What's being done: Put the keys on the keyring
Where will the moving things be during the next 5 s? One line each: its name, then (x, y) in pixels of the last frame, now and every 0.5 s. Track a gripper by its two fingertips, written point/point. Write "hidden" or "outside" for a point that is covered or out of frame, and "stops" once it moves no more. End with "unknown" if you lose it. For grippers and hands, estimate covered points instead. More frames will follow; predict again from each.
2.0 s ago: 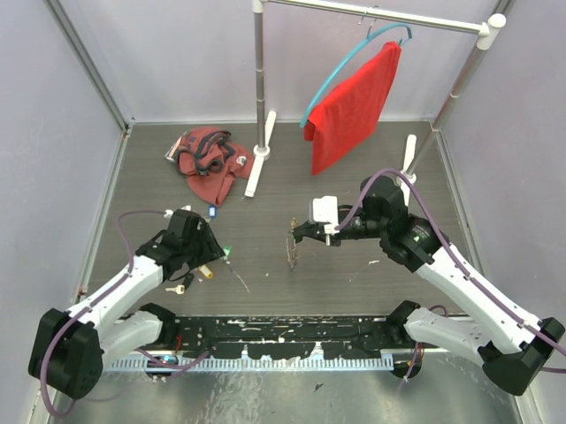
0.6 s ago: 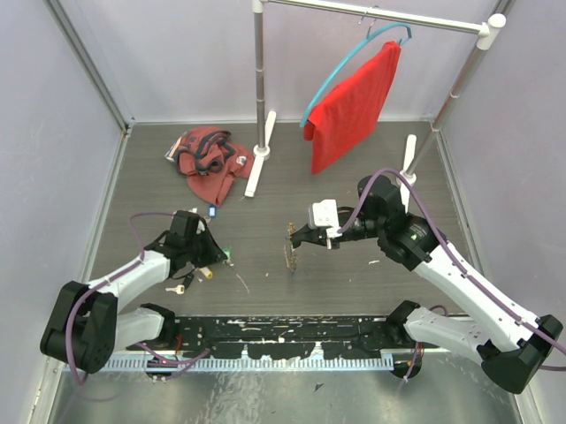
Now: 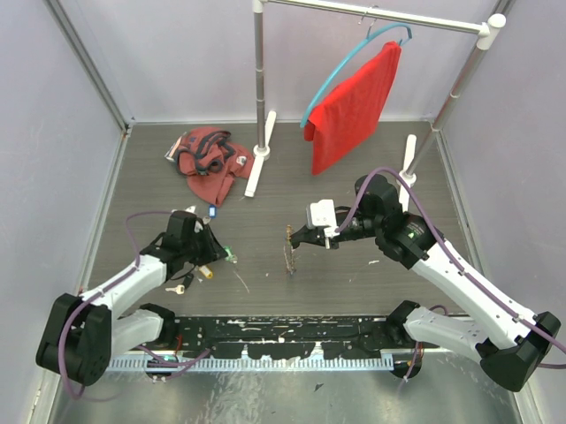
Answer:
green-tagged key: (230, 255) (230, 256) (233, 255) (235, 252) hidden hidden hidden hidden hidden (237, 247) (247, 236)
robot's left gripper: (220, 256)/(226, 253) (224, 255)/(235, 251) (233, 257)/(236, 256) (232, 258)/(238, 256) (231, 256)/(241, 256) (229, 253)/(240, 257) (227, 257)/(234, 261) (231, 260)/(234, 262) (230, 260)/(230, 260) (233, 246)/(233, 246) (244, 230)/(244, 230)
robot's right gripper: (290, 239)/(290, 239) (289, 240)/(289, 240) (289, 241)/(289, 241) (290, 241)/(290, 241) (290, 241)/(290, 241) (290, 241)/(290, 241) (290, 243)/(290, 243) (291, 244)/(291, 244) (291, 244)/(291, 244) (293, 236)/(293, 236) (301, 233)/(301, 233)

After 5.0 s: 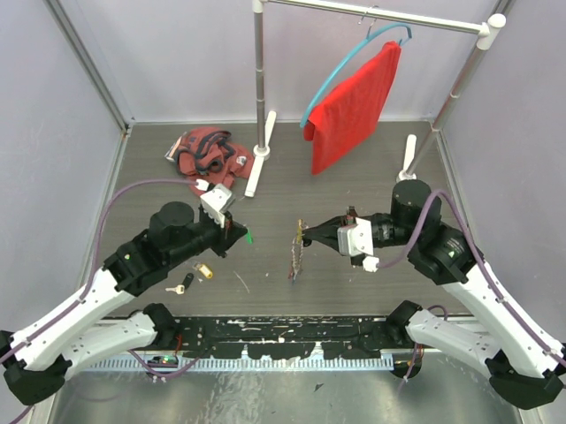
keyring with chain and coloured tags: (298, 247) (307, 232) (312, 224) (314, 213) (309, 221) (298, 242) (294, 238) (294, 239) (294, 244) (294, 234) (296, 244)
green-tagged key: (249, 235) (271, 230) (281, 218) (280, 211) (281, 201) (287, 210) (288, 213) (288, 224) (289, 225) (291, 220) (290, 216)
robot's left gripper: (246, 229)/(246, 229) (270, 224)/(270, 224) (280, 212)/(280, 212) (277, 209)/(277, 209) (278, 193)/(278, 193) (289, 206)/(289, 206) (287, 209)/(287, 209) (290, 219)/(290, 219) stops
robot's right gripper: (302, 233)/(302, 233) (310, 224)/(310, 224) (316, 209)/(316, 209) (315, 206)/(315, 206) (314, 208)/(314, 208) (299, 222)/(299, 222) (294, 227)/(294, 227) (295, 225)/(295, 225) stops

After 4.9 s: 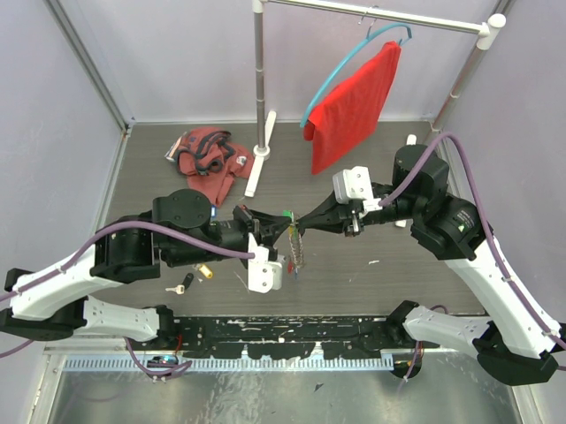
keyring with chain and coloured tags: (296, 244) (296, 243) (298, 242) (301, 238) (303, 238) (302, 239) (300, 238) (301, 232) (302, 228) stops
green-tagged key: (289, 216) (293, 216) (294, 221) (297, 228) (300, 228) (300, 227) (299, 226) (300, 221) (300, 218) (299, 216) (296, 214)
robot's left gripper: (291, 222)/(291, 222) (292, 222)/(292, 222) (293, 223)/(293, 223) (295, 223)/(295, 223) (296, 223)/(296, 223) (298, 221)/(298, 221) (297, 219)/(297, 219) (297, 215)/(297, 215) (297, 212)/(297, 212) (295, 212)/(295, 212) (291, 210)/(294, 219)
robot's right gripper: (296, 222)/(296, 222) (297, 222)/(297, 222) (300, 222)/(300, 222) (301, 222)/(301, 222) (304, 220)/(304, 220) (306, 219)/(306, 219) (303, 215)/(303, 215) (305, 208)/(305, 208) (307, 204)/(307, 204) (307, 204)/(307, 204) (310, 194)/(310, 194)

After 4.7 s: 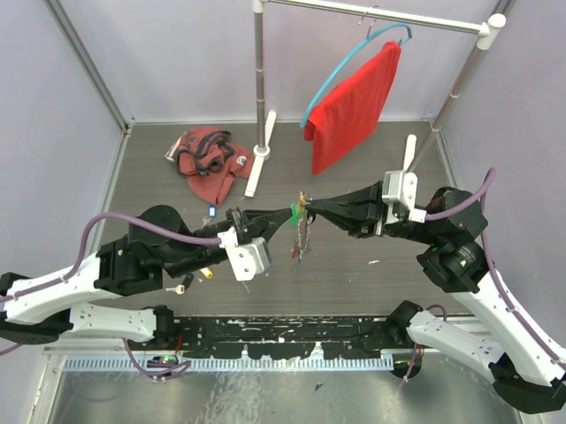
keyring with chain and coloured tags: (302, 225) (301, 227) (302, 233) (304, 240) (305, 242) (298, 239) (300, 236) (299, 240) (301, 238) stops
green-tagged key: (295, 214) (296, 214) (298, 218) (298, 223) (299, 225) (299, 225) hidden hidden hidden hidden hidden
robot's left gripper: (293, 212)/(293, 212) (290, 209)/(294, 220) (287, 208)/(292, 224) (302, 220)/(304, 231) (303, 226)/(303, 226) (295, 225)/(295, 225) (294, 231)/(294, 231) (294, 227)/(294, 227) (295, 225)/(295, 225) (297, 224)/(297, 224) (297, 218)/(297, 225)
robot's right gripper: (308, 201)/(308, 201) (308, 196)/(308, 196) (302, 214)/(302, 214) (303, 223)/(303, 223) (304, 225)/(304, 225) (315, 238)/(314, 220) (307, 234)/(305, 216) (300, 230)/(300, 219) (299, 229)/(299, 220) (298, 228)/(298, 223) (299, 225)/(299, 225)

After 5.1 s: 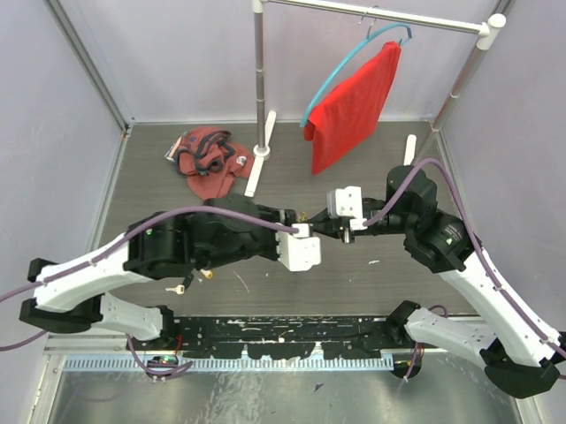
keyring with chain and coloured tags: (302, 235) (296, 230) (301, 228) (311, 252) (306, 242) (305, 245) (310, 253) (307, 249) (310, 249) (310, 239) (305, 219)
green-tagged key: hidden (293, 219) (298, 216) (306, 241) (304, 236) (306, 236) (307, 240) (308, 236) (309, 236) (309, 224) (306, 209)
robot's left gripper: (293, 211)/(294, 226) (262, 180)/(279, 217) (265, 185)/(278, 215) (281, 207)/(284, 235) (304, 221)/(301, 245) (305, 227)/(302, 245) (307, 233)/(305, 245) (307, 236)/(307, 239) (304, 233)/(304, 233) (303, 221)/(303, 221) (302, 203)/(302, 203)
robot's right gripper: (299, 226)/(299, 226) (298, 213)/(298, 213) (302, 214)/(302, 214) (314, 234)/(314, 234) (312, 235)/(312, 235) (313, 236)/(313, 236) (313, 238)/(313, 238) (313, 237)/(313, 237) (313, 232)/(313, 232) (312, 222)/(312, 222) (307, 205)/(307, 205)

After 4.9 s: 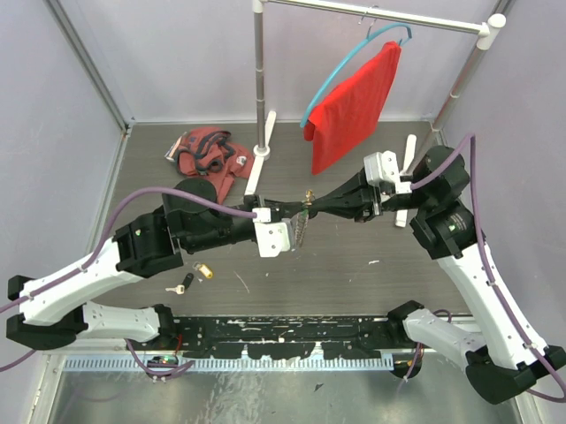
keyring with chain and coloured tags: (304, 219) (308, 214) (308, 208) (309, 205) (310, 202) (311, 199) (309, 204) (310, 218) (312, 222) (312, 224) (305, 223)
green-tagged key: (306, 210) (310, 197) (311, 192) (312, 189) (312, 186) (309, 185) (304, 190) (307, 206) (308, 211) (308, 214) (303, 217)
robot's left gripper: (302, 205)/(302, 205) (304, 192)/(304, 192) (305, 186)/(305, 186) (306, 183)/(306, 183) (309, 182)/(309, 182) (309, 178)/(315, 192) (295, 179)/(302, 199) (304, 198)/(308, 214) (312, 207)/(313, 213) (314, 210)/(314, 210) (306, 208)/(306, 208)
robot's right gripper: (308, 207)/(308, 207) (310, 191)/(310, 191) (312, 181)/(312, 181) (315, 175)/(315, 175) (317, 172)/(317, 172) (318, 169)/(318, 169) (313, 180)/(313, 180) (315, 201)/(315, 201) (315, 205)/(315, 205) (315, 208)/(315, 208) (319, 219)/(319, 200)

